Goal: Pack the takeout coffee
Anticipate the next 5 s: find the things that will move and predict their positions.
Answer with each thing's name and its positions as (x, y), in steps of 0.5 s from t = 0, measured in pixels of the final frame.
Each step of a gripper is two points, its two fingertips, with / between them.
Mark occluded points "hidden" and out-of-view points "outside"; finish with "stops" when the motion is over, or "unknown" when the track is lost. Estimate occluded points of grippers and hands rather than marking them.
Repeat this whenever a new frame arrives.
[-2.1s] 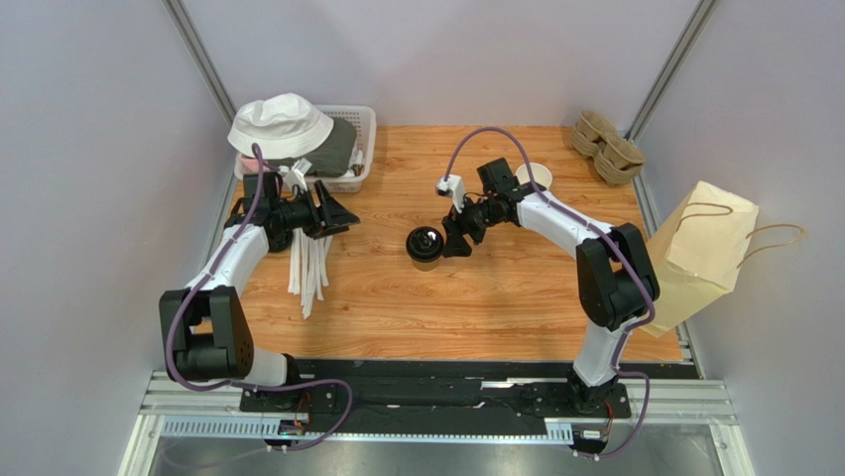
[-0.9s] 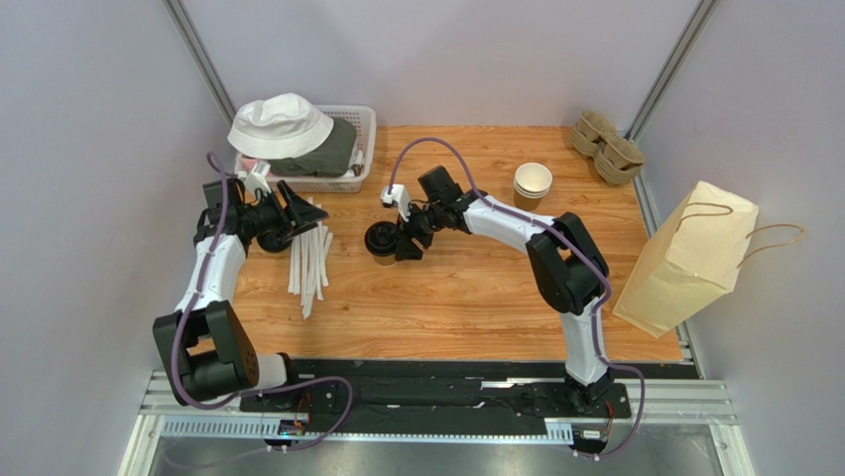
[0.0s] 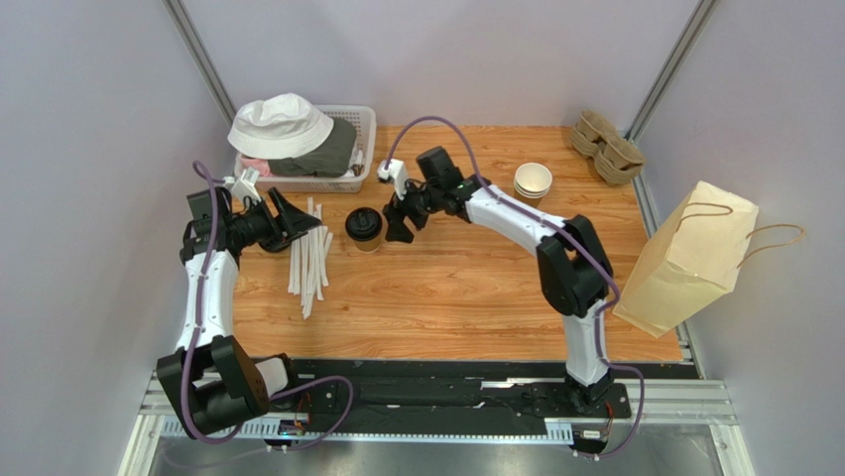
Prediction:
brown pulp cup carrier: (607, 145) (607, 145) (607, 145) (607, 145) (607, 145) (607, 145) (597, 131) (561, 79) (514, 110) (466, 152) (452, 166)
robot's left gripper: (305, 231)/(319, 221) (312, 211)/(333, 214) (341, 215)/(361, 226) (336, 213)/(358, 224) (336, 217)/(358, 225) (338, 217)/(359, 225) (337, 220)/(359, 227) (323, 176)/(351, 180) (321, 141)/(351, 138) (371, 159)/(389, 160) (389, 165)/(401, 166)
robot's right gripper: (388, 236)/(399, 214) (480, 152)/(515, 125) (575, 156)/(620, 144) (597, 143)/(630, 129) (605, 154)/(629, 143) (610, 157)/(619, 153) (614, 153)/(614, 153) (586, 107)/(586, 107) (499, 179)/(499, 179) (480, 187)/(480, 187) (470, 196)/(470, 196)

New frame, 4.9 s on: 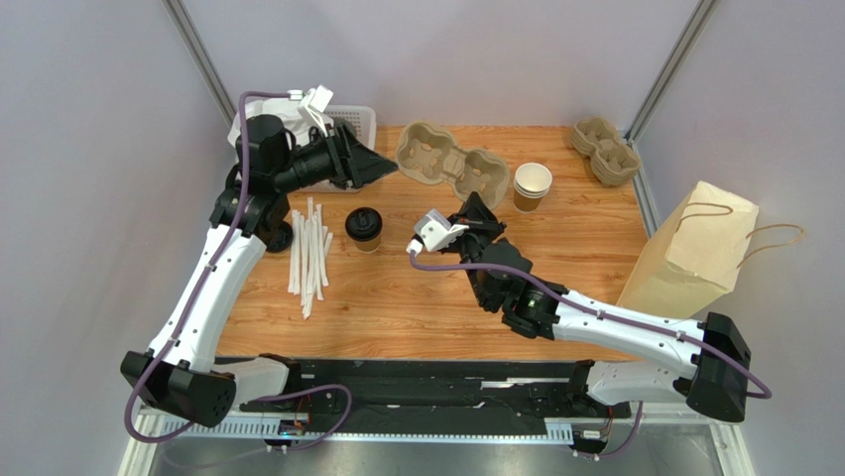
brown pulp cup carrier: (453, 165) (447, 170) (446, 177) (444, 187) (440, 203) (438, 216) (438, 219) (444, 218) (442, 213) (423, 204) (412, 207)
paper bag with handles: (689, 258) (689, 258) (689, 258) (689, 258) (689, 258) (689, 258) (689, 258) (688, 259) (669, 267) (582, 245) (523, 251)
robot's left gripper: (385, 163)/(398, 165) (392, 165)/(401, 166) (395, 166)/(395, 166) (388, 171)/(388, 171) (390, 181)/(390, 181) (392, 191)/(392, 191) (394, 191)/(394, 191) (400, 191)/(400, 191) (398, 187)/(398, 187) (375, 182)/(375, 182) (359, 186)/(359, 186)
robot's right gripper: (471, 197)/(471, 197) (466, 203)/(466, 202) (465, 205)/(468, 202) (465, 212)/(490, 167) (609, 177)/(655, 149) (714, 170)/(764, 142) (753, 204)/(787, 179) (723, 212)/(743, 192) (699, 208)/(699, 208) (613, 184)/(613, 184) (533, 219)/(533, 218)

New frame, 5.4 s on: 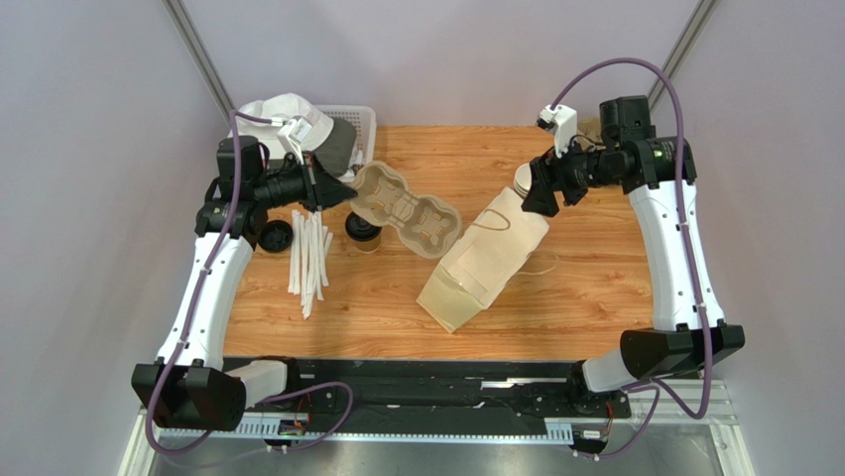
brown pulp cup carrier: (405, 210) (404, 208) (394, 205) (389, 208) (383, 210) (384, 212) (392, 218) (387, 219) (376, 207) (363, 184) (363, 171)
paper bag with handles: (483, 260) (475, 264) (471, 264) (468, 269) (466, 271) (466, 270) (469, 272) (470, 273) (473, 272) (475, 267) (475, 265)
robot's left gripper: (356, 192)/(356, 192) (355, 192)/(355, 192) (345, 190)/(345, 190) (343, 197)/(343, 197) (331, 203)/(331, 203) (337, 203)/(337, 203) (348, 208)/(348, 208) (349, 213)/(349, 213) (325, 202)/(325, 202) (312, 177)/(312, 177) (313, 157)/(313, 157)
robot's right gripper: (524, 207)/(543, 190) (521, 231)/(532, 196) (500, 245)/(503, 214) (474, 223)/(474, 218) (463, 211)/(463, 211) (456, 206)/(456, 206) (427, 204)/(427, 204) (429, 222)/(429, 222) (429, 222)/(431, 194) (486, 197)/(504, 156) (501, 206)/(517, 178)

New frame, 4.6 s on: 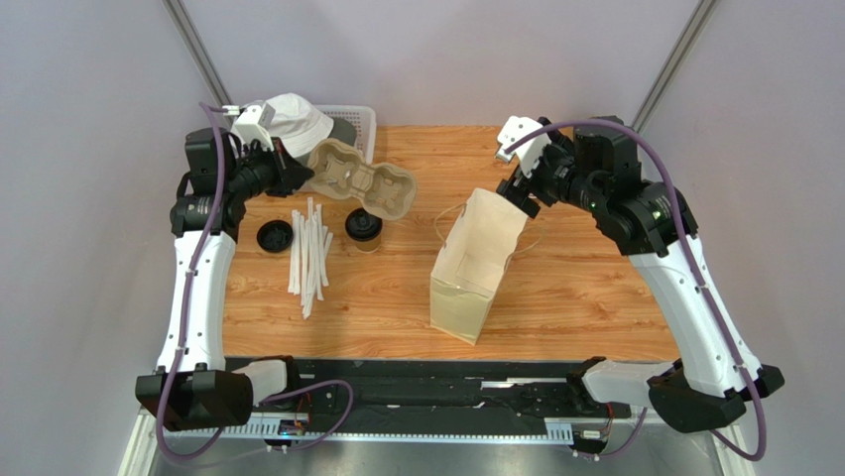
brown pulp cup carrier: (360, 179) (364, 168) (399, 171) (436, 197) (444, 225) (459, 204) (463, 215) (447, 219) (446, 241) (446, 257) (434, 280)
paper bag with handles: (475, 265) (475, 265) (474, 251) (460, 259) (449, 245) (450, 249) (450, 261) (445, 265) (442, 266) (440, 268) (438, 277)
robot's left gripper: (311, 171)/(311, 171) (315, 151)/(315, 151) (342, 139)/(342, 139) (395, 160)/(395, 160) (422, 189)/(422, 189) (437, 174)/(437, 174) (439, 185)/(439, 185) (419, 196)/(419, 196) (432, 218)/(432, 218) (441, 235)/(441, 235) (440, 252)/(440, 252)
robot's right gripper: (506, 189)/(529, 152) (503, 210)/(514, 190) (501, 189)/(501, 189) (487, 196)/(487, 196) (486, 198)/(486, 198) (480, 202)/(480, 202) (476, 211)/(476, 211) (474, 213)/(474, 213) (472, 213)/(472, 213) (468, 215)/(468, 215) (462, 222)/(462, 222)

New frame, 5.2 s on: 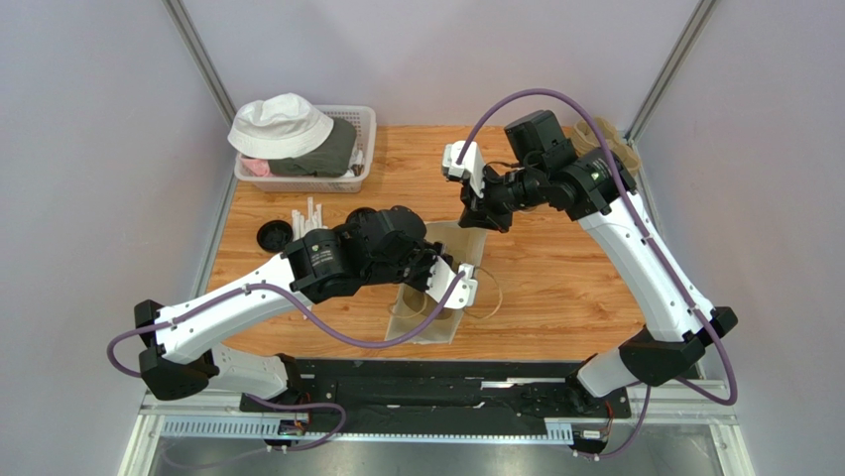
brown pulp cup carrier: (430, 289) (432, 290) (433, 287) (432, 289) (431, 292) (429, 294) (427, 293) (434, 288) (443, 285) (451, 286) (456, 286)
paper bag with handles: (437, 281) (435, 284) (429, 284) (428, 282) (427, 281) (427, 281) (426, 281) (430, 277) (440, 274) (450, 274) (455, 273)
robot's left gripper: (437, 252)/(437, 252) (437, 236)/(437, 236) (437, 241)/(437, 241) (437, 247)/(437, 247) (437, 249)/(437, 249) (439, 242)/(438, 255) (438, 230)/(438, 252) (430, 200)/(435, 246) (350, 134)/(382, 164) (343, 207)/(375, 217) (347, 211)/(380, 219)
robot's right gripper: (461, 224)/(461, 224) (457, 228)/(457, 228) (453, 228)/(453, 228) (453, 225)/(453, 225) (451, 223)/(451, 223) (451, 221)/(451, 221) (452, 222)/(452, 222) (459, 219)/(459, 219) (475, 223)/(475, 223) (487, 221)/(487, 221) (491, 221)/(491, 221)

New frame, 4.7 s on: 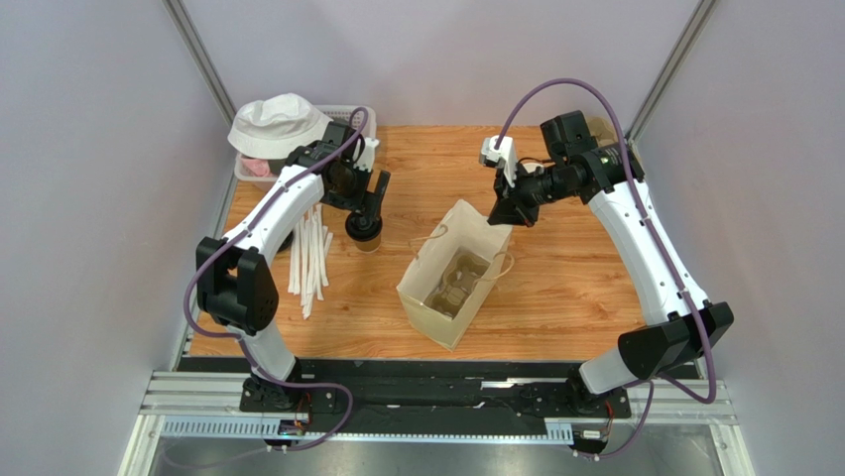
coffee cup with black lid: (364, 229) (364, 229) (364, 229) (364, 229) (364, 229) (364, 229) (360, 223) (358, 217) (380, 191) (420, 181) hidden
robot's left gripper: (346, 208)/(379, 217) (346, 214)/(379, 222) (346, 218)/(379, 224) (345, 218)/(378, 225) (346, 219)/(378, 225) (348, 220)/(378, 225) (344, 216)/(374, 224) (340, 202)/(370, 214) (349, 177)/(378, 196) (403, 164)/(413, 215) (443, 217)/(433, 267)
robot's right gripper: (490, 221)/(490, 221) (492, 221)/(492, 221) (493, 221)/(493, 221) (493, 222)/(493, 222) (493, 223)/(493, 223) (493, 223)/(493, 223) (494, 225)/(494, 225) (494, 218)/(494, 218) (489, 220)/(489, 220) (480, 209)/(480, 209) (465, 211)/(465, 211)

